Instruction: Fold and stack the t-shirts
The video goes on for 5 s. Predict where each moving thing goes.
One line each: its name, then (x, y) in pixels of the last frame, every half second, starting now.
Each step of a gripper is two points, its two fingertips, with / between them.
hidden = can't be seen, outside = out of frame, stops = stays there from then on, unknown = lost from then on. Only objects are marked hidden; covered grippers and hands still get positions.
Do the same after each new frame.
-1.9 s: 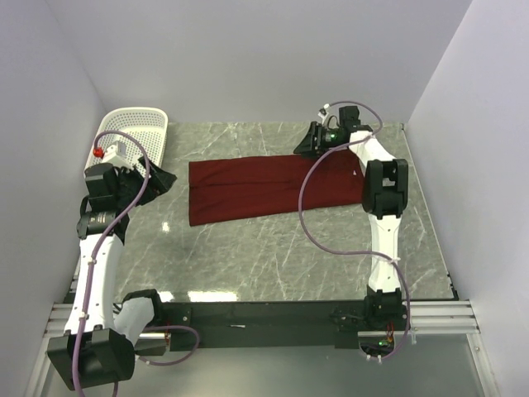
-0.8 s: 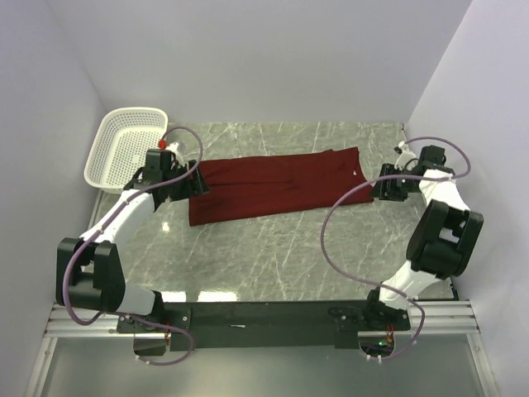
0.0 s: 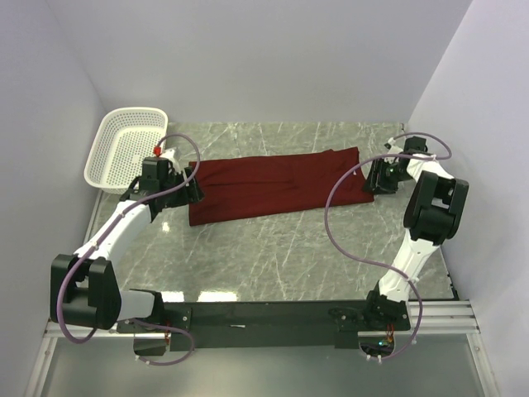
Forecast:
dark red t-shirt: (277, 185) (277, 185) (280, 185) (290, 181) (296, 179) (296, 179) (296, 179) (296, 179) (296, 179) (300, 189) (304, 202)
robot's left gripper: (185, 199)/(203, 195) (185, 200)/(203, 196) (185, 200)/(203, 196) (187, 201)/(205, 196) (191, 194)/(208, 189) (170, 187)/(194, 182) (161, 194)/(185, 187) (154, 194)/(180, 186) (152, 196)/(179, 188) (153, 196)/(180, 189) (195, 218)/(214, 212)
robot's right gripper: (362, 189)/(374, 192) (366, 193)/(373, 194) (368, 193)/(369, 193) (380, 167)/(381, 167) (372, 155)/(388, 154) (297, 206)/(300, 186) (253, 245)/(248, 231) (245, 241)/(241, 228) (239, 233)/(238, 229) (256, 250)/(256, 250) (305, 288)/(294, 273)

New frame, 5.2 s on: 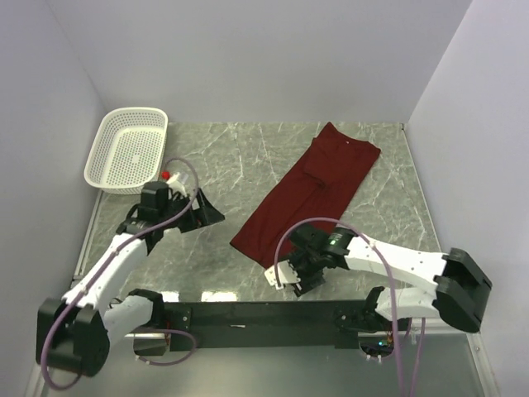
dark red t-shirt: (305, 206) (305, 206) (305, 206) (305, 206) (300, 206) (282, 210) (260, 217) (260, 217) (260, 217) (266, 217) (292, 218)
robot's left gripper: (206, 223)/(223, 217) (234, 206)/(250, 205) (264, 187)/(277, 186) (279, 183)/(287, 183) (282, 182)/(282, 182) (251, 187)/(251, 187) (222, 200)/(231, 196) (187, 167)/(208, 162) (179, 190)/(199, 184) (179, 192)/(199, 185) (187, 195)/(206, 188)
robot's right gripper: (303, 285)/(292, 266) (339, 194)/(353, 183) (354, 190)/(367, 185) (355, 191)/(369, 187) (356, 192)/(370, 187) (356, 192)/(370, 188) (334, 203)/(346, 196) (296, 218)/(307, 219) (288, 212)/(297, 216) (293, 215)/(293, 215) (323, 210)/(323, 210)

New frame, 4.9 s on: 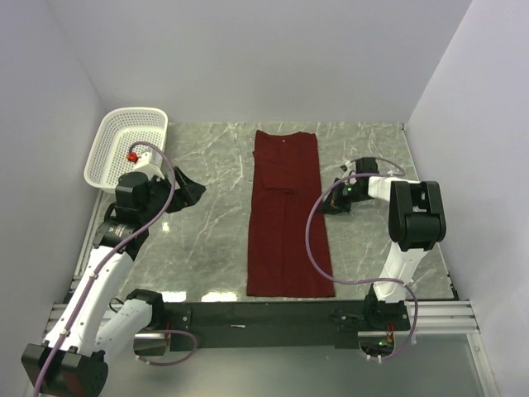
dark red t-shirt: (288, 218) (307, 218) (307, 218) (307, 218) (307, 218) (307, 218) (299, 215) (284, 208) (276, 204) stops
robot's left gripper: (185, 194)/(204, 187) (193, 196)/(211, 192) (226, 207)/(239, 203) (250, 175)/(259, 171) (261, 174)/(268, 171) (266, 176)/(268, 175) (263, 174)/(263, 174) (240, 167)/(240, 167) (233, 166)/(233, 166) (209, 147)/(224, 144) (223, 175)/(244, 198)
robot's right gripper: (318, 211)/(318, 211) (331, 205)/(336, 207) (342, 198)/(350, 199) (341, 187)/(352, 182) (349, 189)/(361, 185) (352, 189)/(363, 185) (353, 189)/(364, 186) (353, 189)/(364, 186) (353, 189)/(364, 186) (342, 201)/(353, 193) (334, 223)/(338, 193)

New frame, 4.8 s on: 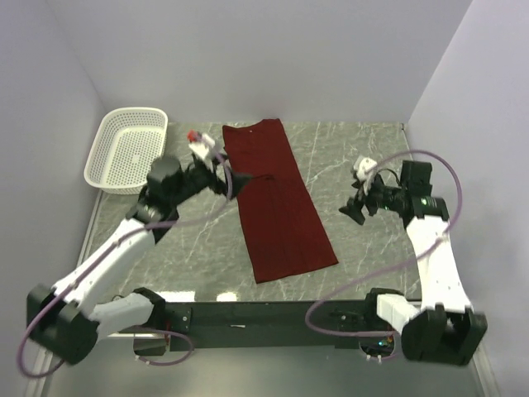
robot's left gripper: (227, 157)/(249, 174) (234, 190)/(251, 217) (259, 227)/(268, 259) (261, 252)/(265, 277) (264, 263)/(265, 283) (265, 272)/(264, 286) (266, 278)/(266, 278) stops
robot's right gripper: (339, 208)/(351, 185) (333, 242)/(334, 212) (332, 256)/(331, 226) (330, 266)/(324, 238) (329, 263)/(324, 235) (330, 260)/(326, 232) (331, 258)/(328, 230) (328, 272)/(319, 246) (323, 274)/(316, 257) (318, 269)/(314, 259) (312, 262)/(312, 262)

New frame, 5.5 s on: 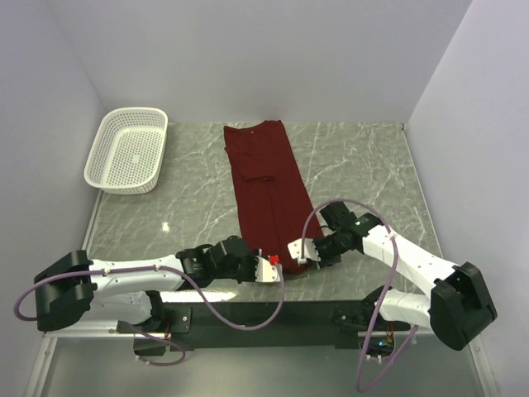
dark red t-shirt: (274, 202) (271, 190) (268, 180) (267, 174) stops
robot's left gripper: (266, 267)/(266, 267) (257, 243)/(257, 243) (251, 191)/(251, 191) (246, 174)/(246, 174) (245, 169)/(245, 169) (246, 166)/(246, 166) (243, 166)/(243, 166) (244, 165)/(244, 165) (222, 136)/(242, 155) (243, 185)/(250, 212) (243, 206)/(245, 225)
robot's right gripper: (313, 261)/(313, 261) (309, 226)/(309, 226) (292, 183)/(292, 183) (284, 161)/(284, 161) (284, 157)/(284, 157) (284, 153)/(284, 153) (283, 154)/(283, 154) (283, 153)/(284, 152) (281, 146)/(292, 135) (312, 197)/(310, 179) (312, 204)/(309, 186)

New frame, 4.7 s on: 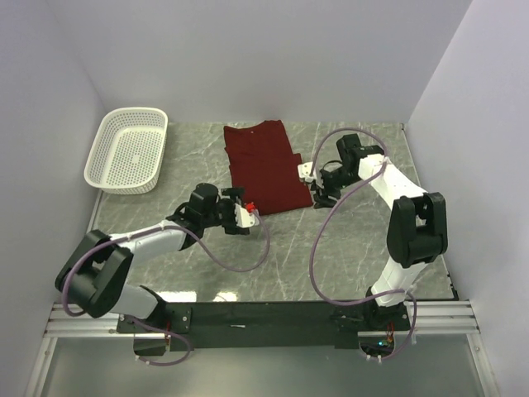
dark red t-shirt: (266, 171) (266, 171) (266, 171) (266, 171) (266, 171) (266, 171) (267, 173) (275, 194) (279, 221) (280, 212) (280, 205)
robot's left gripper: (244, 195)/(248, 220) (243, 211)/(244, 225) (244, 214)/(244, 218) (244, 214)/(244, 214) (244, 214)/(244, 214) (244, 214)/(244, 214) (244, 215)/(244, 215) (254, 230)/(254, 230) (262, 270)/(262, 270) (253, 235)/(253, 235) (244, 198)/(244, 198)
robot's right gripper: (314, 208)/(310, 190) (310, 202)/(308, 185) (307, 207)/(303, 190) (310, 208)/(305, 192) (304, 215)/(298, 200) (304, 212)/(300, 199) (301, 204)/(301, 203) (310, 227)/(310, 226) (326, 258)/(326, 257) (316, 211)/(315, 210) (300, 180)/(300, 179)

